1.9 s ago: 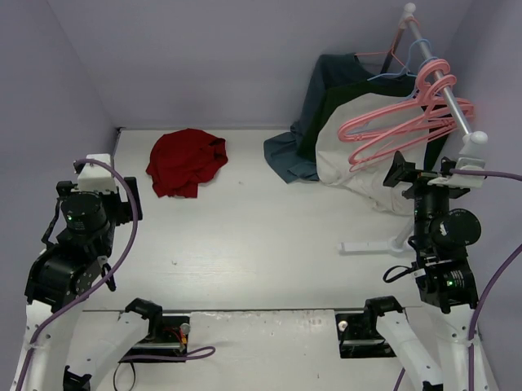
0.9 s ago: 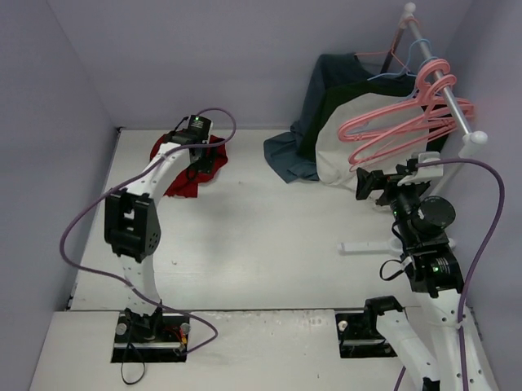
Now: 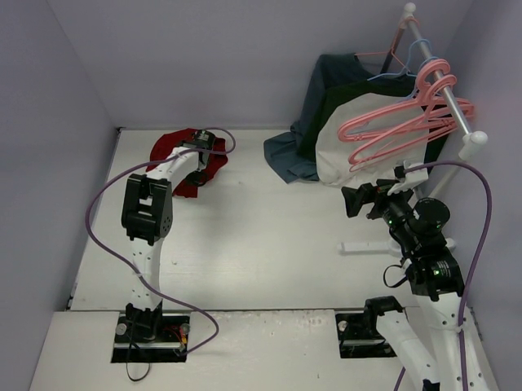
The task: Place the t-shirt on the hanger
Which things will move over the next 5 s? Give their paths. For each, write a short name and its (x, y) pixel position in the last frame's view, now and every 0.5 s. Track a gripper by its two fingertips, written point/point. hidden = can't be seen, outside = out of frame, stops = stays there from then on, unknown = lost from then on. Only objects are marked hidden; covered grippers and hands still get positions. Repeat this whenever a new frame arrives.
red t-shirt: (187, 161) (187, 161) (187, 161) (188, 159) (194, 163) (200, 172) (198, 172) (205, 160) (213, 145) (223, 181) (226, 233)
left gripper: (205, 178)/(194, 175) (201, 178)/(197, 177) (200, 174)/(197, 173) (184, 129)/(182, 138) (175, 109)/(167, 124) (212, 189)/(196, 188) (237, 198)/(229, 196) (223, 153)/(220, 153) (209, 98)/(206, 99) (165, 143)/(162, 145) (182, 201)/(179, 202)
right gripper: (348, 217)/(369, 218) (347, 218)/(366, 219) (344, 218)/(364, 218) (340, 212)/(360, 211) (322, 208)/(341, 205) (298, 217)/(317, 212) (299, 225)/(317, 219) (297, 221)/(314, 215) (292, 213)/(309, 208) (271, 218)/(284, 211) (254, 244)/(266, 234)

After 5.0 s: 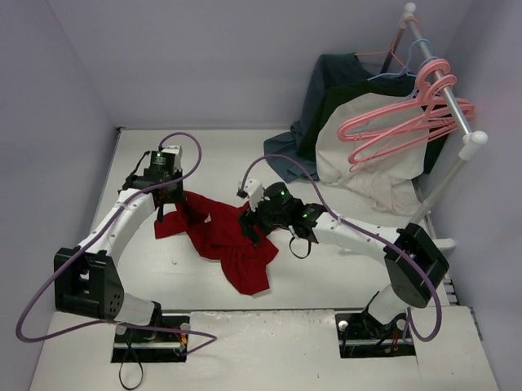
red t-shirt: (226, 233) (228, 233) (227, 234) (225, 228) (204, 166) (199, 143) (216, 185) stops
left gripper: (182, 201)/(179, 202) (179, 201)/(176, 202) (178, 202)/(175, 203) (173, 189)/(170, 191) (150, 143)/(147, 146) (150, 156)/(147, 159) (186, 231)/(173, 235) (190, 221)/(173, 227) (195, 218)/(178, 223) (199, 218)/(182, 223) (199, 218)/(182, 223)
right gripper: (254, 244)/(266, 234) (234, 256)/(246, 245) (226, 250)/(234, 243) (223, 227)/(225, 225) (234, 175)/(237, 173) (251, 171)/(254, 169) (266, 241)/(273, 236) (299, 201)/(313, 192) (356, 146)/(375, 139) (395, 119)/(411, 124) (400, 121)/(410, 125)

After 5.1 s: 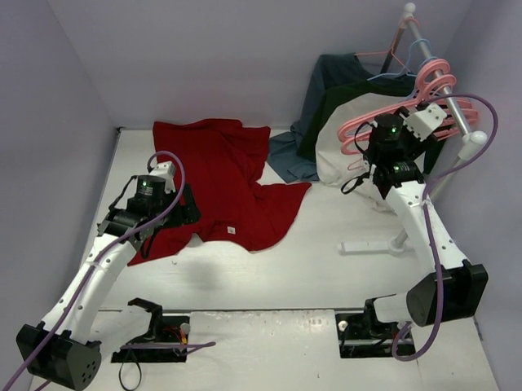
thin pink wire hanger: (406, 143) (408, 144) (399, 145) (385, 168) (349, 198) (299, 215) (275, 217) (291, 212) stops
left gripper: (199, 218)/(182, 223) (200, 218)/(183, 223) (201, 218)/(184, 223) (202, 217)/(184, 221) (203, 216)/(185, 220) (205, 218)/(187, 221) (215, 235)/(204, 231) (227, 235)/(217, 230) (230, 235)/(222, 230) (229, 234)/(225, 232) (229, 234)/(226, 232)
right gripper: (400, 122)/(409, 126) (399, 134)/(402, 136) (389, 141)/(392, 142) (376, 168)/(379, 170) (343, 205)/(346, 207) (294, 220)/(298, 221) (274, 223)/(277, 222) (291, 220)/(293, 219) stops

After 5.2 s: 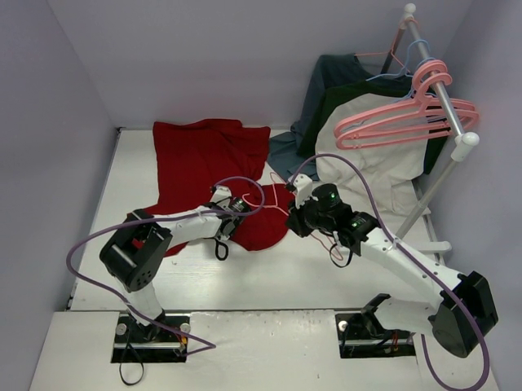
thin pink wire hanger: (292, 216) (288, 207) (271, 209) (260, 218) (255, 224) (252, 223) (242, 197) (232, 216) (232, 226) (234, 233) (236, 232)
left gripper: (229, 234)/(226, 232) (205, 223)/(201, 222) (194, 214)/(190, 214) (190, 211)/(187, 211) (188, 212)/(184, 212) (187, 211)/(184, 211) (184, 202)/(181, 202) (172, 196)/(169, 196) (171, 216)/(168, 216) (185, 230)/(182, 230) (191, 229)/(187, 229)
right gripper: (292, 224)/(294, 222) (282, 214)/(284, 215) (267, 218)/(269, 220) (259, 229)/(260, 232) (254, 235)/(256, 238) (249, 233)/(251, 236) (242, 204)/(244, 206) (237, 233)/(239, 235) (238, 240)/(240, 243) (239, 244)/(242, 246) (243, 243)/(250, 243)

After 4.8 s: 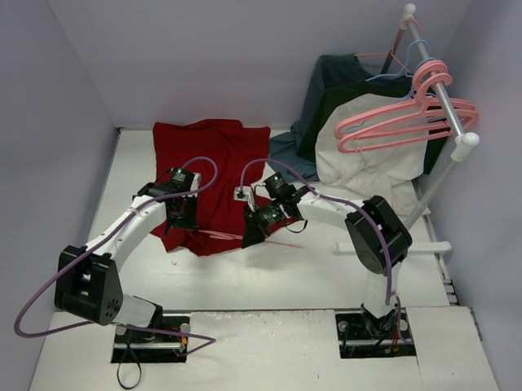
thin pink wire hanger: (235, 236) (237, 228) (230, 239) (230, 243) (231, 243) (231, 243) (230, 248) (227, 238) (226, 224) (230, 210) (233, 223)
left gripper: (189, 230)/(186, 230) (193, 229)/(189, 229) (196, 223)/(192, 223) (197, 218)/(193, 218) (192, 224)/(188, 224) (187, 228)/(184, 228) (186, 224)/(183, 224) (185, 211)/(182, 212) (186, 191)/(183, 193) (185, 190)/(182, 192) (195, 204)/(192, 206)
right gripper: (241, 246)/(244, 248) (244, 240)/(258, 238) (239, 221)/(255, 223) (237, 233)/(254, 237) (223, 256)/(245, 263) (213, 260)/(238, 267) (220, 260)/(227, 262) (215, 246)/(218, 248) (213, 229)/(216, 231) (220, 206)/(223, 208) (227, 221)/(230, 222)

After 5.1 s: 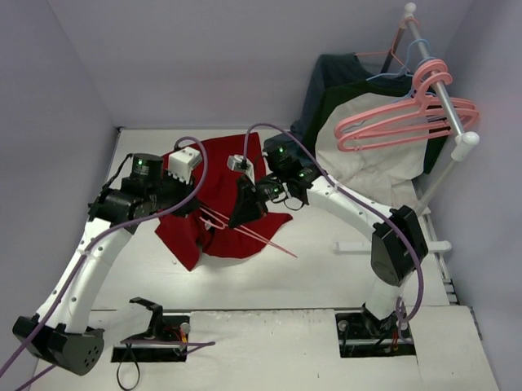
thin pink wire hanger: (233, 226) (228, 228) (228, 229) (228, 228) (228, 227) (231, 220) (231, 207) (225, 193) (218, 179) (218, 178) (217, 182)
left gripper: (197, 207)/(194, 209) (212, 214)/(196, 220) (193, 173)/(178, 204) (197, 211)/(176, 238) (209, 216)/(185, 237) (210, 217)/(188, 233) (209, 218)/(192, 229) (205, 209)/(195, 216) (197, 202)/(194, 205) (194, 206)/(191, 208) (194, 209)/(191, 212)
right gripper: (228, 226)/(231, 227) (224, 226)/(227, 227) (222, 222)/(224, 224) (222, 222)/(224, 223) (223, 221)/(226, 222) (226, 215)/(229, 217) (231, 202)/(235, 206) (250, 181)/(260, 191) (264, 176)/(278, 189) (227, 227)/(238, 233) (218, 235)/(228, 239)

